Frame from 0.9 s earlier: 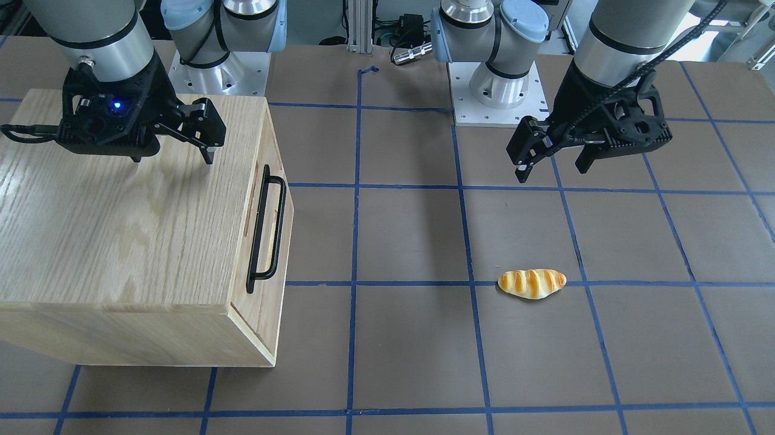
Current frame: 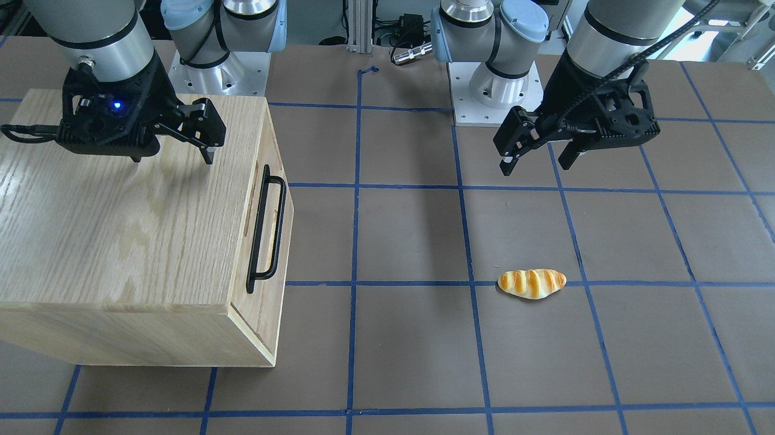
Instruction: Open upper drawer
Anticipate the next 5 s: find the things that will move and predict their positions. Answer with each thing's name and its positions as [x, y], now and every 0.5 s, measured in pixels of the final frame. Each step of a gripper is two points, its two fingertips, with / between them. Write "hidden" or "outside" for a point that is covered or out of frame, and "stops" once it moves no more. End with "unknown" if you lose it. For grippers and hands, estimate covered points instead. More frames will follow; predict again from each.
wooden upper drawer with black handle: [145, 221] [145, 221] [145, 221] [145, 221] [145, 221] [145, 221] [145, 221] [145, 221] [148, 221] [151, 221] [163, 221]
robot's left gripper: [559, 167]/[505, 173] [565, 164]/[512, 171] [548, 172]/[494, 178] [463, 197]/[406, 197] [384, 207]/[326, 205] [336, 220]/[279, 218] [327, 229]/[271, 228] [321, 230]/[265, 228] [321, 235]/[266, 233] [330, 239]/[275, 238] [350, 248]/[295, 247]

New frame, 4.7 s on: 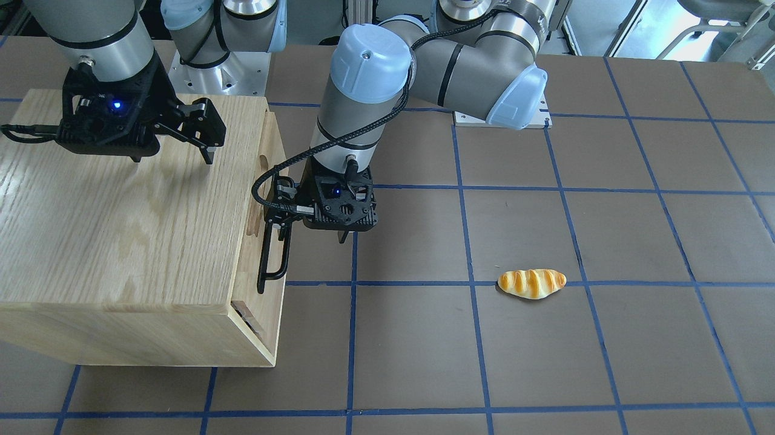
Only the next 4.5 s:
wooden upper drawer with black handle: [153, 221] [172, 221] [192, 221] [207, 222] [225, 223] [236, 224] [242, 224] [247, 224] stops
robot's left gripper: [338, 242]/[282, 241] [361, 252]/[306, 252] [374, 254]/[318, 254] [389, 258]/[334, 259] [405, 263]/[351, 266] [421, 266]/[366, 269] [426, 267]/[372, 270] [430, 258]/[375, 261] [463, 221]/[404, 227] [584, 205]/[523, 213]

